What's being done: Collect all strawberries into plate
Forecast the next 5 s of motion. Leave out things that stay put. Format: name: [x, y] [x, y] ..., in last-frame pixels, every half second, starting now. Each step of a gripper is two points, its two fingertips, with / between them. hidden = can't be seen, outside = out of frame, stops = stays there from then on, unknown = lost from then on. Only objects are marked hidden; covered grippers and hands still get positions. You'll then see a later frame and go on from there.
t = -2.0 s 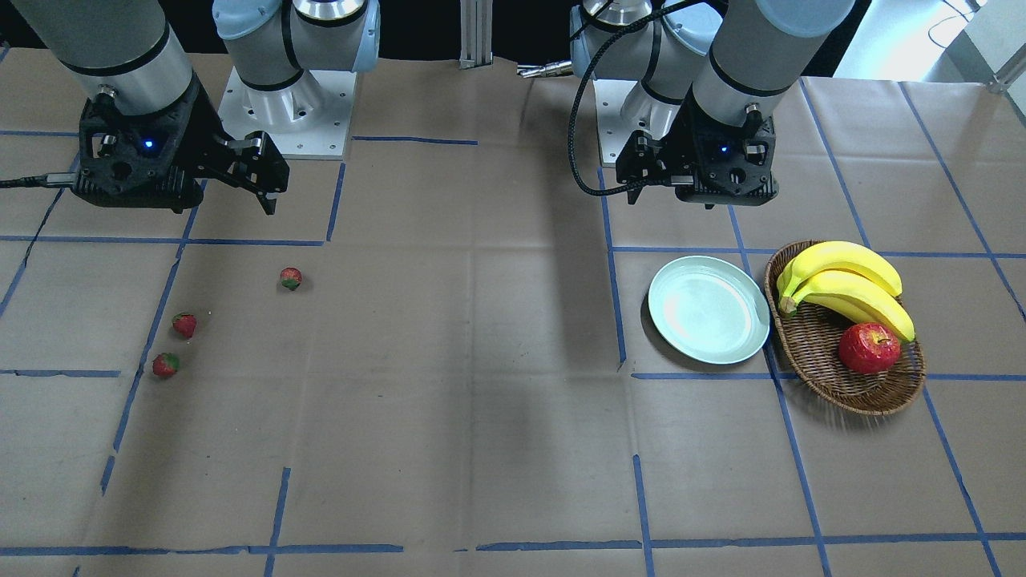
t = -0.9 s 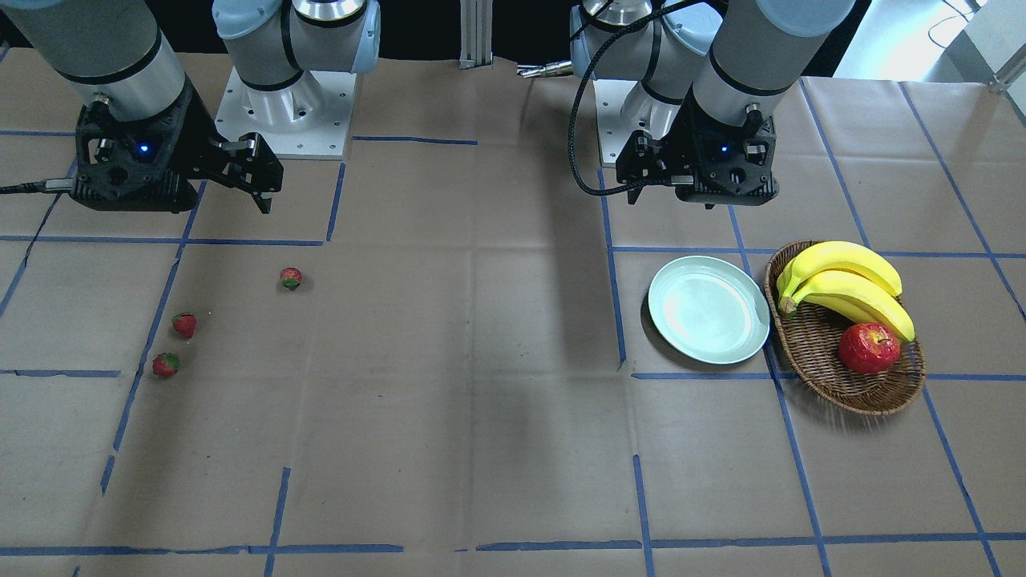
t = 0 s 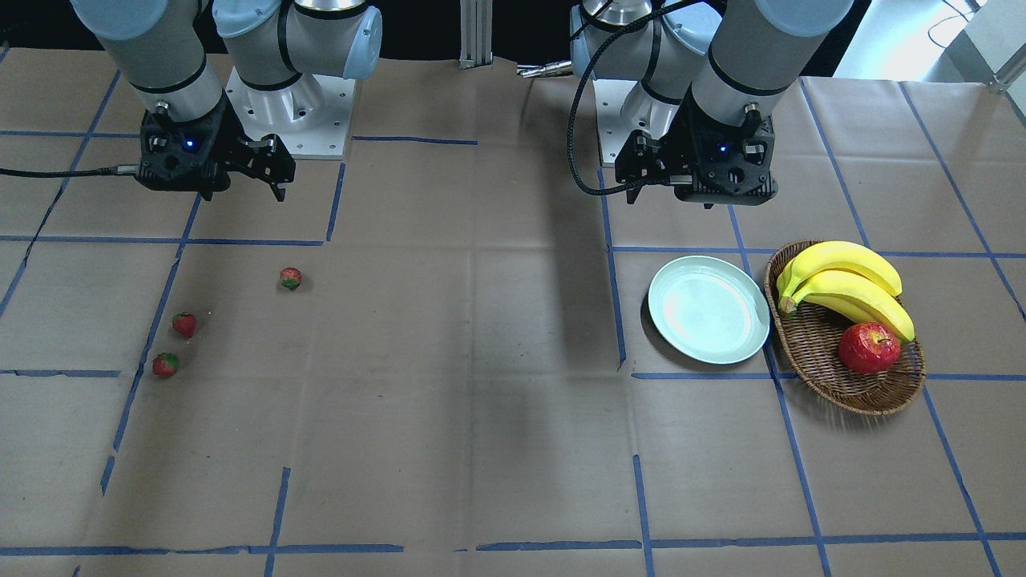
red strawberry: [290, 277] [290, 277] [290, 277] [290, 277] [290, 277] hidden hidden hidden hidden hidden [478, 369]
robot's right gripper: [282, 198]/[216, 197] [300, 243]/[240, 243] [315, 270]/[261, 270] [319, 280]/[269, 280] [304, 284]/[285, 284] [287, 293]/[267, 293] [352, 312]/[330, 311] [467, 343]/[446, 341] [491, 368]/[471, 366] [499, 366]/[442, 359] [420, 316]/[353, 310]

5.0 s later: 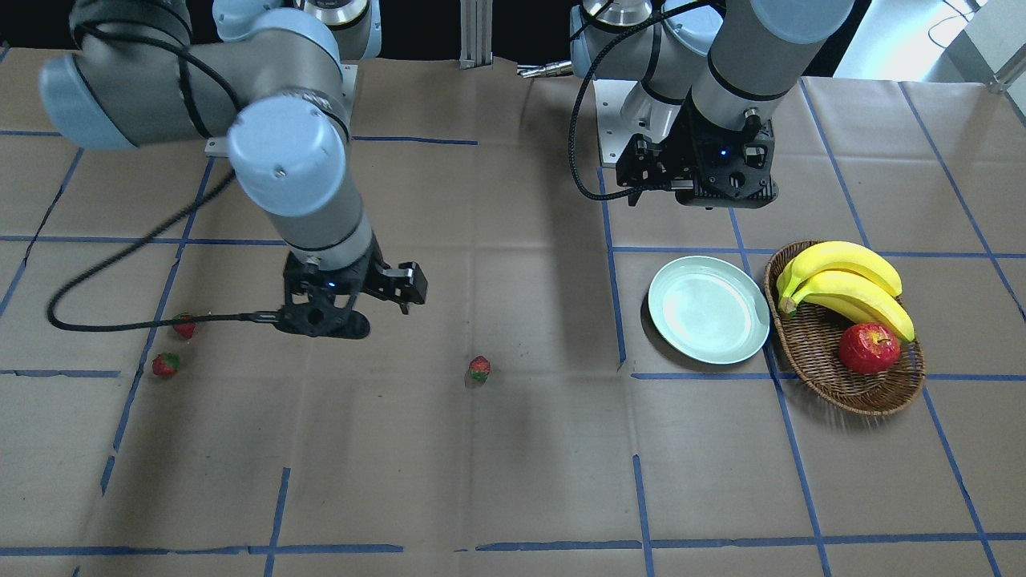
red strawberry: [184, 325] [184, 325] [184, 325] [184, 325] [184, 325] [184, 325] [184, 325] [196, 322] [227, 313] [261, 306] [344, 322]
robot's left gripper: [703, 204]/[634, 201] [704, 217]/[635, 214] [679, 253]/[614, 251] [595, 308]/[533, 310] [527, 347]/[469, 350] [511, 366]/[456, 369] [498, 369]/[463, 371] [522, 366]/[501, 365] [658, 328]/[638, 325] [717, 308]/[698, 306] [730, 307]/[704, 304]
robot's right gripper: [407, 308]/[340, 302] [297, 233]/[221, 229] [241, 227]/[166, 228] [193, 261]/[124, 261] [196, 296]/[132, 295] [209, 329]/[151, 328] [217, 326]/[165, 325] [200, 329]/[179, 329] [176, 309]/[155, 308] [279, 308]/[256, 308] [411, 316]/[391, 316]

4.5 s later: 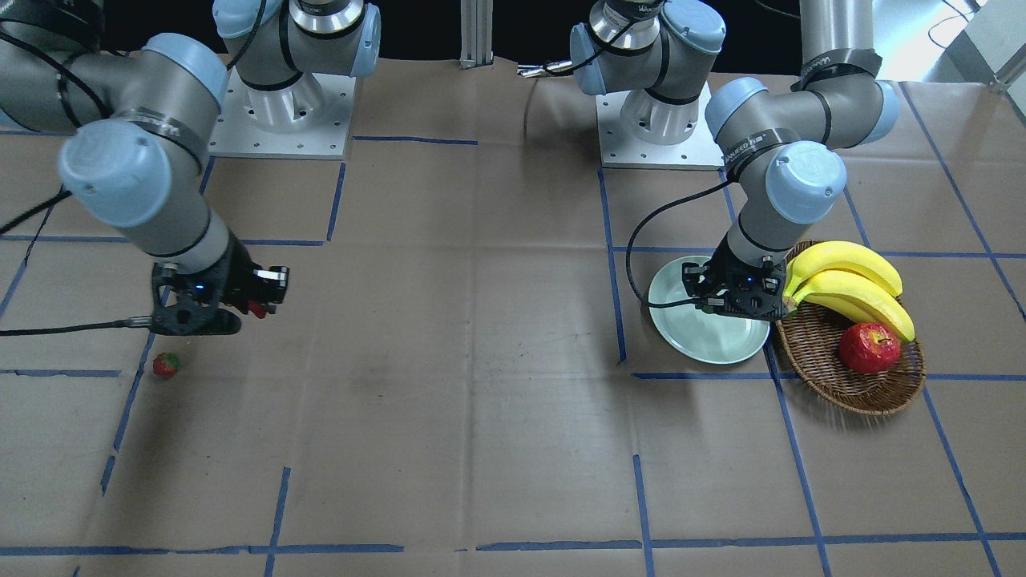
red strawberry: [256, 305] [339, 321] [422, 338] [471, 348] [471, 347] [470, 346] hidden hidden hidden hidden [555, 338]
robot's left gripper: [715, 308]/[696, 306] [729, 307]/[704, 304] [750, 303]/[696, 298] [725, 305]/[672, 299] [663, 304]/[612, 297] [585, 310]/[534, 300] [514, 335]/[460, 325] [508, 356]/[454, 349] [502, 354]/[451, 347] [484, 354]/[464, 351] [557, 351]/[537, 347]
robot's right gripper: [270, 307]/[247, 308] [406, 315]/[385, 315] [468, 334]/[449, 333] [485, 346]/[464, 345] [480, 332]/[419, 328] [347, 314]/[277, 310] [209, 326]/[136, 325] [149, 332]/[82, 334] [169, 360]/[106, 362] [179, 373]/[119, 374] [182, 368]/[131, 369]

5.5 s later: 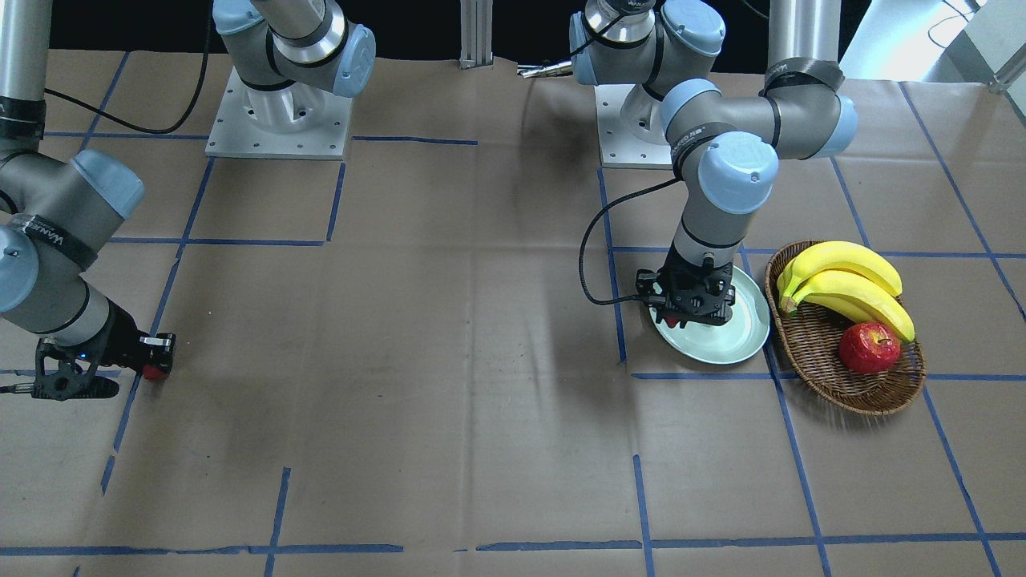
red strawberry: [154, 369] [158, 366] [295, 354] [420, 346] [453, 358] [476, 355] [494, 344] [511, 333] hidden hidden [556, 332]
robot's left gripper: [676, 325]/[656, 321] [704, 310]/[674, 305] [719, 308]/[664, 299] [693, 303]/[640, 292] [660, 297]/[610, 286] [630, 296]/[582, 286] [591, 290]/[539, 280] [561, 315]/[507, 306] [539, 336]/[490, 327] [523, 335]/[499, 330] [551, 336]/[532, 332]
robot's right gripper: [169, 368]/[148, 369] [164, 365]/[140, 366] [298, 358]/[274, 357] [439, 344]/[418, 343] [475, 352]/[454, 350] [489, 353]/[436, 348] [439, 334]/[376, 326] [349, 272]/[278, 261] [288, 218]/[210, 215] [282, 192]/[203, 192] [285, 188]/[206, 186]

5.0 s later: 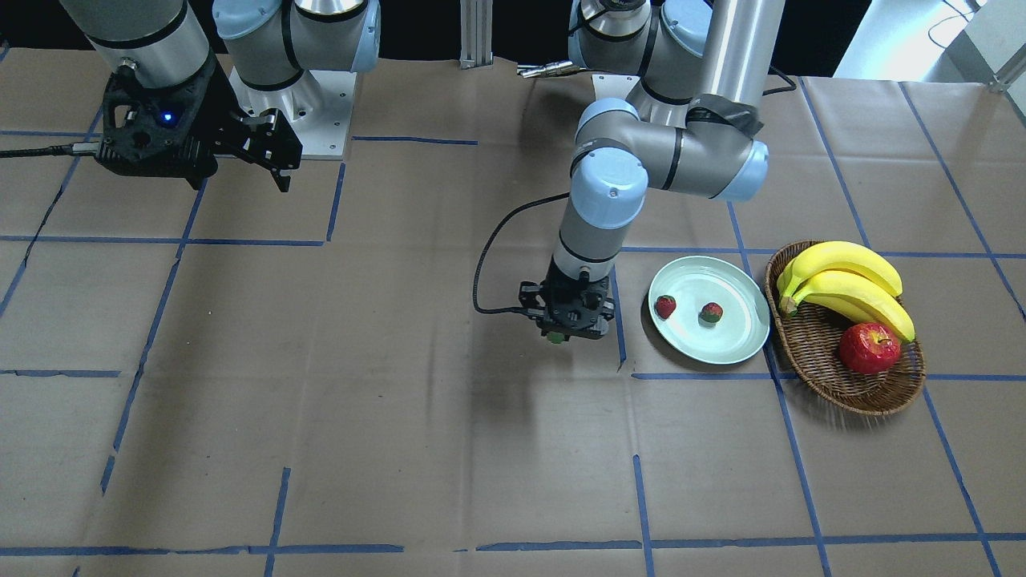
red strawberry: [556, 332] [670, 314] [729, 312] [741, 317] stops
robot's left gripper: [563, 336]/[544, 332] [693, 318]/[673, 314] [733, 310]/[714, 305] [760, 307]/[706, 296] [736, 293]/[678, 284] [705, 245]/[639, 237] [696, 191]/[627, 182] [699, 185]/[629, 177] [706, 181]/[634, 173] stops

